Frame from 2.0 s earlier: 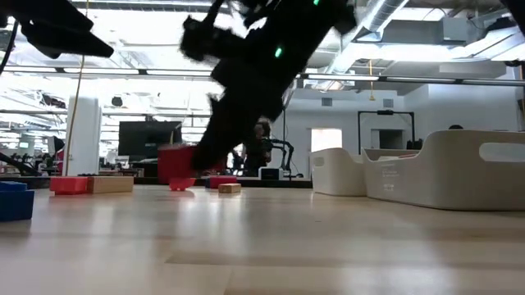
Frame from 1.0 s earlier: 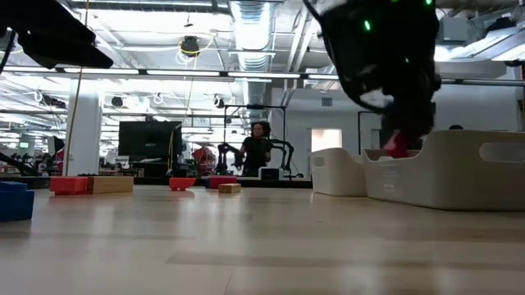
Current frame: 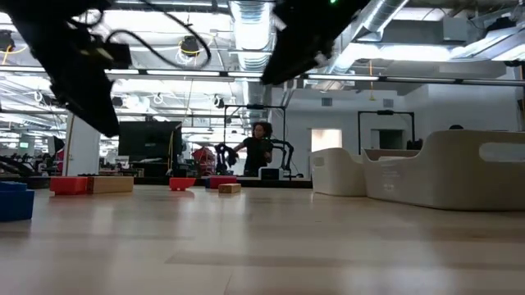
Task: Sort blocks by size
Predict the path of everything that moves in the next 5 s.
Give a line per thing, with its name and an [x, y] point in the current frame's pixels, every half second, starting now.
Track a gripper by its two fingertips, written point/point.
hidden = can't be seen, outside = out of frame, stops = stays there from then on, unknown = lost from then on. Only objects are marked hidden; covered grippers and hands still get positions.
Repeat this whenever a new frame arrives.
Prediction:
long wooden block: [110, 184] [110, 184] [113, 184] [131, 157] [167, 105] [208, 48] [233, 24] [239, 28] [300, 66] [378, 127] hidden
robot's left gripper: [113, 135]/[120, 134] [117, 158]/[126, 162] [113, 186]/[117, 193] [132, 173]/[132, 174] [174, 107]/[174, 105] [223, 53]/[222, 49] [249, 27]/[248, 23] [251, 21]/[250, 17] [231, 89]/[232, 83] [189, 134]/[186, 137] [212, 159]/[221, 158]
robot's right gripper: [265, 81]/[277, 82] [252, 100]/[262, 101] [257, 84]/[266, 87] [276, 76]/[284, 78] [244, 56]/[254, 65] outside/[242, 6] outside/[242, 6] [235, 4]/[237, 9] [271, 46]/[273, 50] [396, 131]/[400, 128] [382, 134]/[392, 128]

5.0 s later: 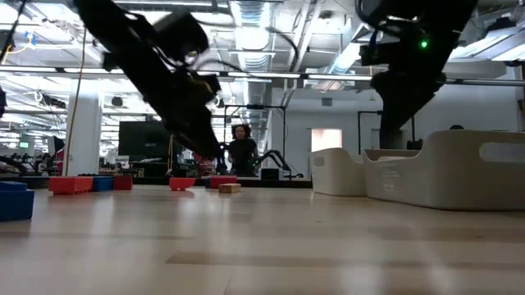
flat wooden block: [230, 188] [230, 188] [226, 186] [236, 152] [261, 54] [258, 17] [244, 4] [236, 0] [251, 8] [291, 28] [331, 48]
robot's left gripper: [212, 159]/[221, 158] [229, 182]/[243, 185] [233, 191]/[237, 192] [250, 155]/[252, 155] [278, 51]/[279, 49] [280, 4]/[280, 0] outside outside outside outside [249, 29]/[252, 19]
robot's right gripper: [382, 134]/[392, 128] [360, 91]/[369, 91] [361, 86]/[368, 86] [343, 74]/[348, 75] [309, 50]/[314, 58] [249, 55]/[255, 62] [242, 5]/[247, 17] [241, 26]/[247, 38] [235, 1]/[240, 16] outside/[237, 6] [298, 51]/[299, 53]

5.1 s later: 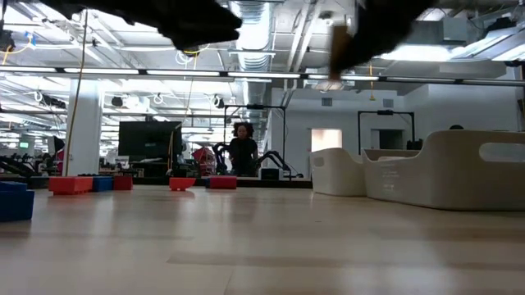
small curved red block: [182, 184] [182, 184] [182, 184] [183, 184] [186, 184] [203, 172] [228, 154] hidden hidden hidden hidden
robot's left gripper: [239, 36]/[242, 26] [182, 96]/[188, 93] [154, 140]/[159, 143] [177, 166]/[182, 169] [182, 189]/[184, 192] [191, 185]/[193, 186] [261, 125]/[264, 121] [317, 113]/[323, 109] [331, 140]/[344, 134] [265, 150]/[267, 151] [234, 163]/[236, 165]
robot's right gripper: [326, 67]/[328, 69] [393, 126]/[399, 124] [344, 91]/[349, 93] [322, 72]/[326, 76] [323, 73]/[328, 76] [330, 72]/[334, 76] [329, 68]/[332, 72] [310, 25]/[312, 31] [318, 29]/[320, 35] [350, 42]/[352, 46] [356, 44]/[357, 49]

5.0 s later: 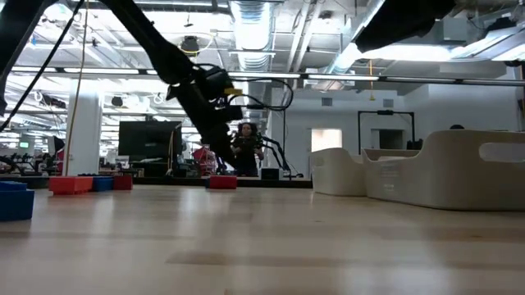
red rectangular brick: [223, 182] [223, 182] [251, 184] [253, 184] [253, 184] [255, 171] [290, 134] [347, 121] hidden hidden hidden
robot's left gripper: [234, 163]/[236, 165] [220, 179]/[221, 182] [228, 182]/[228, 184] [251, 164]/[254, 166] [257, 189]/[260, 193] [259, 170]/[260, 173] [295, 147]/[295, 148] [352, 122]/[355, 121] [403, 139]/[413, 137] [354, 138]/[365, 142] [255, 132]/[258, 134]
robot's right gripper: [356, 44]/[357, 49] [354, 40]/[356, 45] [353, 38]/[354, 44] [351, 40]/[353, 45] [353, 35]/[355, 41] [355, 38]/[356, 44] [371, 30]/[371, 37] [377, 5]/[377, 14] outside/[385, 6] stops

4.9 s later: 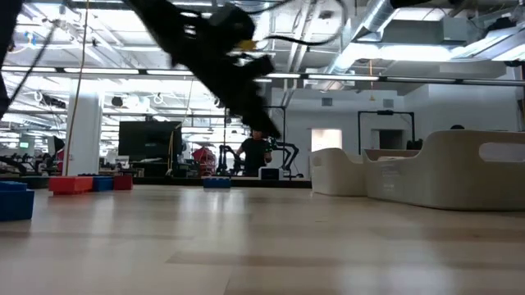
red wedge block: [122, 183] [122, 183] [122, 183] [122, 183] [133, 183] [144, 178] [152, 183] [151, 184] [151, 184] [165, 180] [215, 167]
robot's left gripper: [276, 135]/[280, 137] [162, 143]/[165, 148] [134, 164]/[135, 171] [123, 175]/[126, 182] [128, 183]/[128, 185] [143, 179]/[143, 179] [161, 159]/[161, 159] [151, 157]/[155, 161] [146, 176]/[151, 184] [145, 185]/[146, 188] [215, 164]/[217, 164]
robot's right gripper: outside/[389, 3] [379, 4]/[379, 12] outside/[380, 8] outside/[379, 6] outside/[379, 6] outside/[379, 6] outside/[379, 6] outside/[379, 6] outside/[379, 5] outside/[381, 4] [376, 1]/[375, 9]

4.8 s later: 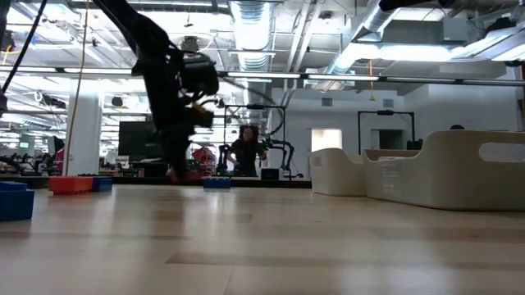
red wedge block: [184, 175] [262, 156] [367, 120] hidden hidden hidden hidden hidden hidden hidden hidden
robot's left gripper: [180, 176]/[181, 177] [257, 158]/[259, 157] [364, 124]/[368, 121] [394, 142]/[411, 138] [302, 127]/[308, 129] [223, 141]/[227, 143] [216, 154]/[220, 157] [221, 167]/[225, 171] [214, 181]/[217, 179] [217, 187]/[217, 185] [222, 183]/[227, 184]
robot's right gripper: outside/[379, 5] [375, 7]/[375, 15] outside/[393, 9] outside/[395, 11] outside outside [393, 5]/[388, 17] [391, 10]/[387, 21] [392, 9]/[388, 21] [390, 5]/[386, 17] [390, 3]/[385, 16]

